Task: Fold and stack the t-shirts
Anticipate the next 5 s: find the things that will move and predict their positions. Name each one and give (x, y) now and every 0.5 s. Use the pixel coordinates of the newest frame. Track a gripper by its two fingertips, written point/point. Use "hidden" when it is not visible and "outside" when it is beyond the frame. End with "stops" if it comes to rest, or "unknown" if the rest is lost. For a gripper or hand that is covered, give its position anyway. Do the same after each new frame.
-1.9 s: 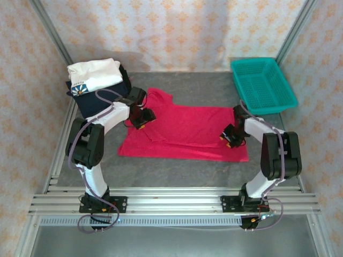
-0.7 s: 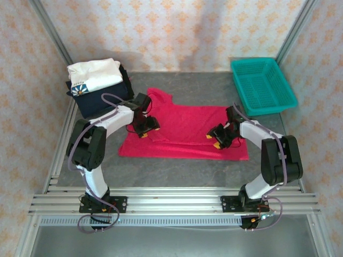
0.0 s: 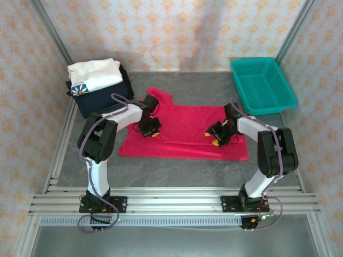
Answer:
robot's left gripper: (156, 134)/(156, 134) (156, 118)/(156, 118) (150, 122)/(160, 117) (138, 130)/(150, 123) (131, 145)/(143, 139) (127, 146)/(139, 141) (126, 148)/(139, 143) (128, 156)/(141, 151) (123, 143)/(138, 135) (132, 136)/(142, 132) (138, 133)/(144, 131)
robot's right gripper: (207, 135)/(213, 142) (206, 135)/(212, 141) (205, 132)/(212, 139) (202, 135)/(208, 143) (204, 128)/(211, 135) (216, 130)/(224, 137) (223, 145)/(231, 151) (236, 153)/(245, 159) (233, 137)/(246, 147) (218, 129)/(231, 137) (217, 131)/(230, 139)

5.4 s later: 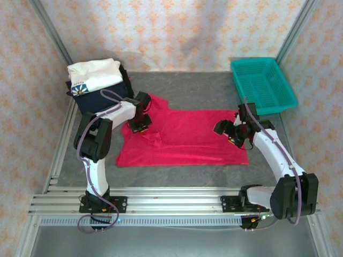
red t-shirt: (178, 136) (178, 135) (178, 135) (178, 135) (178, 135) (178, 135) (178, 135) (178, 135) (181, 137) (180, 145) (180, 145)
robot's left gripper: (144, 129)/(144, 129) (149, 122)/(149, 122) (142, 116)/(152, 113) (141, 131)/(147, 128) (146, 132)/(146, 132) (151, 125)/(151, 125) (141, 126)/(151, 122) (134, 139)/(140, 136) (132, 151)/(135, 149) (127, 166)/(133, 163) (132, 107)/(144, 102)
robot's right gripper: (216, 131)/(229, 139) (216, 130)/(228, 138) (214, 130)/(226, 138) (213, 129)/(225, 138) (213, 130)/(225, 138) (213, 130)/(225, 138) (214, 131)/(226, 139) (220, 142)/(229, 148) (227, 151)/(233, 155) (228, 157)/(238, 164) (235, 119)/(247, 126)

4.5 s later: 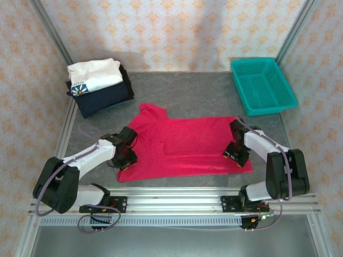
teal plastic basket: (263, 86) (263, 86) (263, 86) (263, 86) (264, 86) (264, 84) (264, 82) (263, 80) (262, 77) (261, 78) (261, 80)
robot's left gripper: (127, 166)/(133, 163) (132, 106)/(144, 102) (136, 101)/(147, 98) (135, 102)/(145, 99) (130, 105)/(140, 102) (129, 107)/(140, 104) (128, 108)/(138, 105) (126, 109)/(137, 106) (123, 107)/(134, 104) (123, 106)/(133, 103) (138, 105)/(146, 103)
robot's right gripper: (228, 158)/(238, 164) (235, 119)/(247, 126) (230, 118)/(240, 122) (232, 111)/(240, 114) (234, 112)/(241, 115) (233, 113)/(239, 115) (234, 114)/(241, 117) (233, 115)/(239, 117) (236, 125)/(238, 126) (238, 128)/(238, 128) (237, 127)/(237, 127)

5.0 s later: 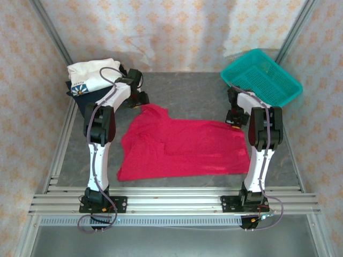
teal plastic basket: (261, 80) (260, 82) (260, 84) (260, 85) (259, 87) (259, 87) (259, 87) (260, 87) (260, 87) (258, 88) (255, 89)
robot's left gripper: (138, 105)/(146, 103) (140, 102)/(146, 101) (141, 103)/(142, 102) (146, 103)/(146, 103) (137, 92)/(137, 92) (140, 103)/(147, 101) (142, 105)/(145, 104) (144, 101)/(144, 101) (140, 88)/(140, 88) (139, 99)/(139, 99) (133, 121)/(133, 121)
robot's right gripper: (237, 127)/(237, 127) (236, 127)/(236, 127) (236, 127)/(236, 127) (235, 124)/(235, 124) (235, 120)/(235, 120) (235, 120)/(235, 120) (235, 120)/(235, 120) (235, 118)/(235, 118) (237, 114)/(237, 114) (240, 119)/(240, 119) (242, 131)/(242, 131)

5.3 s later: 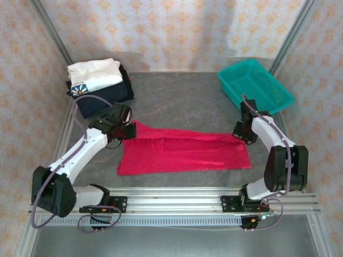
robot's left gripper: (132, 133)/(132, 133) (128, 149)/(128, 149) (120, 165)/(130, 160) (125, 150)/(138, 145) (145, 149)/(154, 149) (151, 149)/(154, 150) (154, 159)/(154, 159) (150, 153)/(165, 156) (144, 149)/(151, 149) (149, 165)/(153, 166) (147, 159)/(155, 159)
robot's right gripper: (243, 138)/(243, 138) (246, 146)/(246, 146) (246, 148)/(255, 153) (225, 135)/(237, 142) (218, 138)/(231, 144) (217, 139)/(230, 144) (218, 139)/(230, 144) (217, 138)/(229, 143) (218, 139)/(230, 144) stops

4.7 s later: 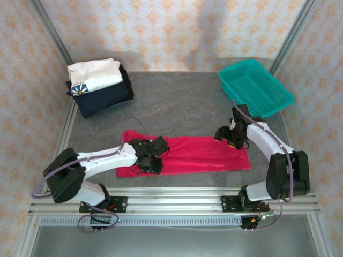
red t-shirt: (181, 155) (182, 153) (184, 151) (184, 150) (185, 147) (184, 137) (177, 129) (170, 127) stops
robot's left gripper: (153, 169)/(158, 170) (136, 151)/(143, 150) (127, 150)/(132, 149) (126, 128)/(139, 123) (139, 140)/(141, 140) (155, 108)/(156, 108) (166, 89)/(168, 88) (169, 85)/(174, 82) (150, 70)/(164, 63) (140, 167)/(153, 165) (152, 171)/(161, 168)
robot's right gripper: (218, 140)/(230, 145) (221, 144)/(232, 148) (233, 150)/(242, 154) (234, 137)/(246, 144) (231, 154)/(231, 154) (224, 156)/(224, 157) (188, 159)/(188, 159) (167, 162)/(169, 165) (176, 145)/(183, 153) (191, 169)/(201, 171) (187, 171)/(197, 173)

